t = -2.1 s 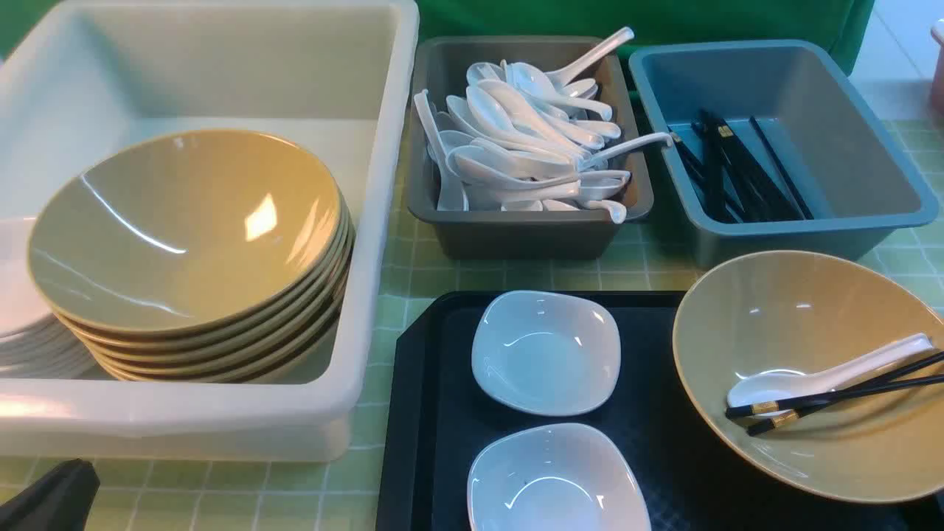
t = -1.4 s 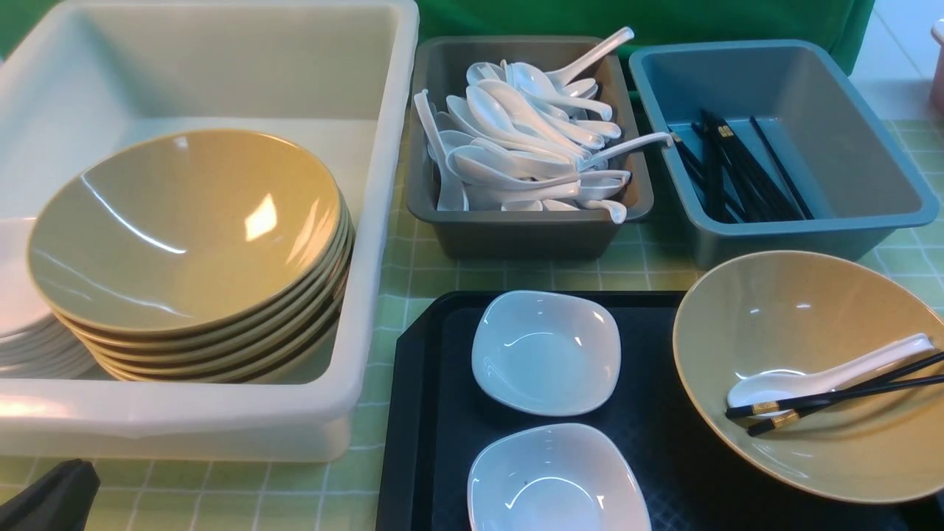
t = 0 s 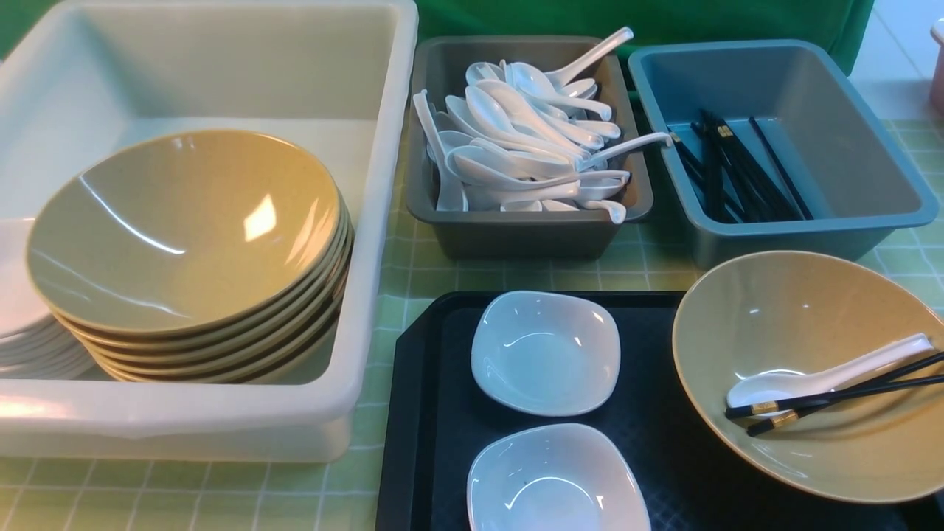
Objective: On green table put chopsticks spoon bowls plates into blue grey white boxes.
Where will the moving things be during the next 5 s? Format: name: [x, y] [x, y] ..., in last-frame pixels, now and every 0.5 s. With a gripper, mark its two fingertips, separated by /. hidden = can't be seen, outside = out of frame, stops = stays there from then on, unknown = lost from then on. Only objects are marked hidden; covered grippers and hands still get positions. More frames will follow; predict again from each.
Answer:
black chopstick with gold band: [853, 392] [853, 392] [853, 392] [853, 392] [855, 403] [835, 281] [814, 160] [771, 118] [718, 168] [710, 174] [710, 174]
black chopstick with gold band: [858, 388] [858, 388] [858, 388] [858, 388] [858, 388] [858, 388] [858, 388] [858, 388] [858, 388] [858, 382] [854, 354]
robot's left gripper: outside outside [308, 288]/[308, 288] [336, 326]/[336, 326] [335, 327]/[335, 327] [333, 325]/[333, 325] [336, 238]/[336, 238] [348, 238]/[348, 238] [355, 260]/[355, 260] [362, 317]/[362, 317] [360, 331]/[360, 331]
robot's right gripper: outside outside [933, 370]/[932, 329] [887, 397]/[867, 356] [857, 410]/[849, 396] [871, 381]/[868, 375] [780, 107]/[784, 104] [753, 83]/[758, 83] [746, 103]/[771, 101] [820, 271]/[815, 231] [857, 378]/[839, 338]

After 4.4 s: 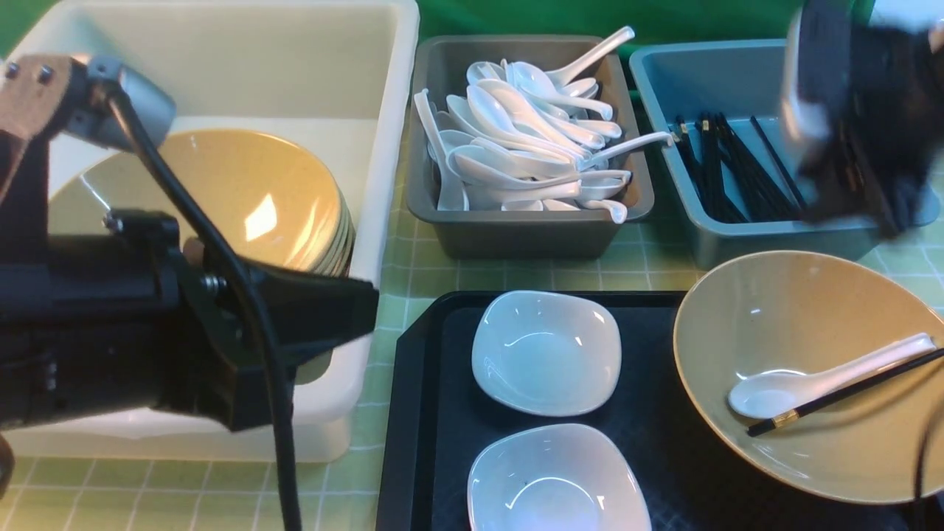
black chopstick with gold band: [858, 388] [855, 359] [852, 331] [848, 302] [826, 259] [805, 216] [783, 173] [783, 173] [783, 173] hidden [783, 173]
white soup spoon: [823, 378] [825, 382] [826, 385] [828, 389] [828, 389] [828, 389] [828, 389] [826, 387] [824, 386] [761, 237] [585, 104]
robot's left gripper: [362, 308]/[362, 308] [360, 330]/[360, 330] [360, 337]/[360, 337] [360, 342]/[360, 342] [348, 244]/[348, 244] [346, 231]/[346, 231] [347, 235]/[347, 235] [352, 261]/[352, 261] [353, 268]/[353, 268] [354, 271]/[354, 271] [339, 205]/[339, 205]
robot's right gripper: [805, 218]/[808, 181] [858, 381]/[840, 341] [845, 388]/[836, 368] [839, 312]/[838, 305] [793, 18]/[799, 18] [773, 85]/[793, 86] [819, 71]/[841, 40] [870, 371]/[858, 334] [856, 378]/[845, 343] [796, 226]/[797, 213] [549, 45]/[557, 38]

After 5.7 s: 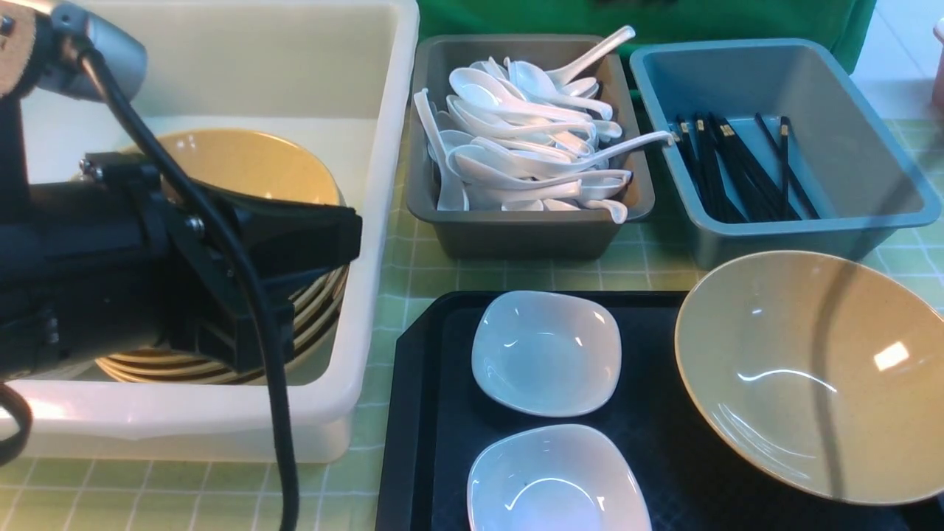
large tan bowl: [823, 376] [823, 376] [823, 376] [829, 389] [541, 174] [283, 90] [156, 180] [166, 213] [177, 217] stops
robot's left gripper: [346, 230]/[346, 230] [524, 330]/[525, 330] [659, 313]/[701, 323] [698, 347]/[702, 348] [542, 107]/[544, 107] [5, 132]/[8, 131] [17, 214]/[19, 213] [4, 232]/[37, 208] outside/[33, 68] [467, 267]/[536, 282] [473, 309]/[533, 325]
robot's right gripper: outside [924, 165]/[926, 161] outside outside [924, 206]/[927, 202] [548, 244]/[549, 237] [495, 263]/[496, 254] [506, 267]/[510, 254] [620, 261]/[632, 227] [760, 245]/[779, 206] [767, 258]/[785, 220]

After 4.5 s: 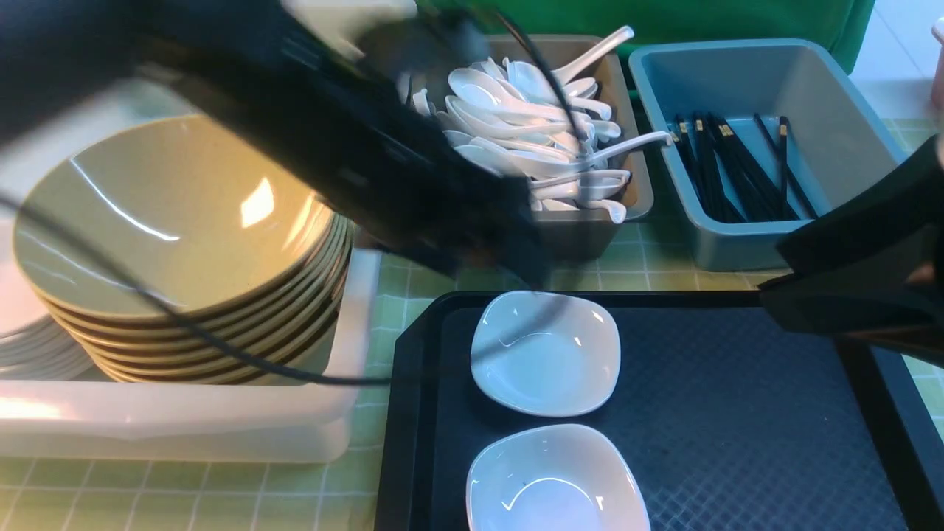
small white dish: [546, 353] [558, 356] [571, 360] [285, 229] [0, 97] [0, 240] [4, 267] [6, 267] [6, 267] hidden hidden
small white dish: [558, 496] [558, 496] [558, 496] [558, 496] [558, 496] [558, 496] [558, 496] [558, 496] [559, 492] [563, 484] [566, 476]
robot's left gripper: [467, 267]/[536, 282] [473, 309]/[533, 325] [511, 342]/[515, 343] [370, 103]/[372, 103] outside outside outside outside/[75, 77] [483, 375]/[508, 429] [522, 430]/[535, 475] [543, 436]/[544, 437]
robot's right gripper: [760, 245]/[779, 206] [767, 258]/[785, 220] [767, 258]/[785, 220] [687, 232]/[701, 189] [467, 183]/[468, 180] [439, 173]/[440, 169] [414, 117]/[417, 112] [632, 105]/[634, 93] [825, 236]/[827, 216] [801, 305]/[803, 282] [798, 283]/[800, 258]

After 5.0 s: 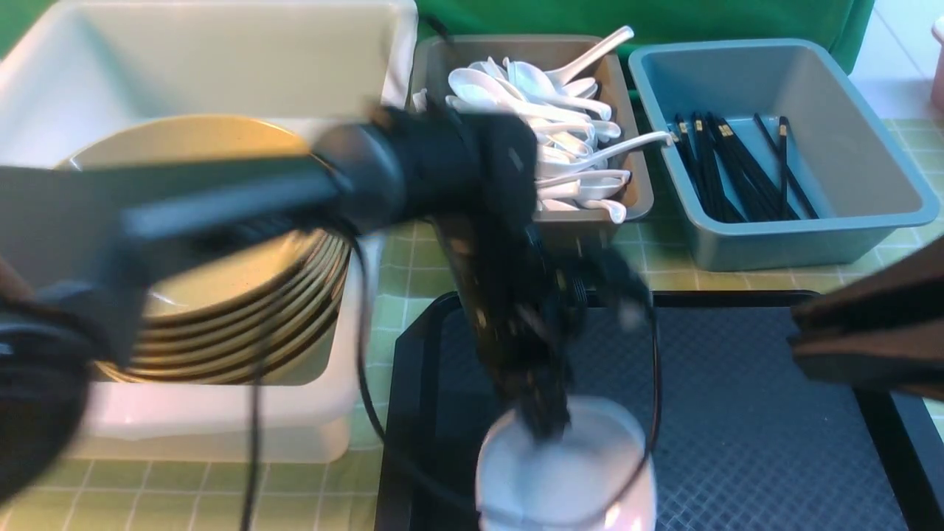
small white dish: [566, 476] [188, 187] hidden [0, 224] [3, 244] [6, 260] stops
robot's left gripper: [543, 436]/[544, 437] [166, 40]/[168, 41] outside outside outside outside [333, 124]/[342, 126] outside [13, 429]/[13, 429] [28, 386]/[28, 386] [76, 480]/[76, 480]
robot's right gripper: [798, 283]/[800, 258] [652, 160]/[653, 151] [432, 102]/[433, 99] [397, 148]/[397, 144] [396, 143]/[397, 137] [548, 91]/[551, 85] outside outside outside outside outside

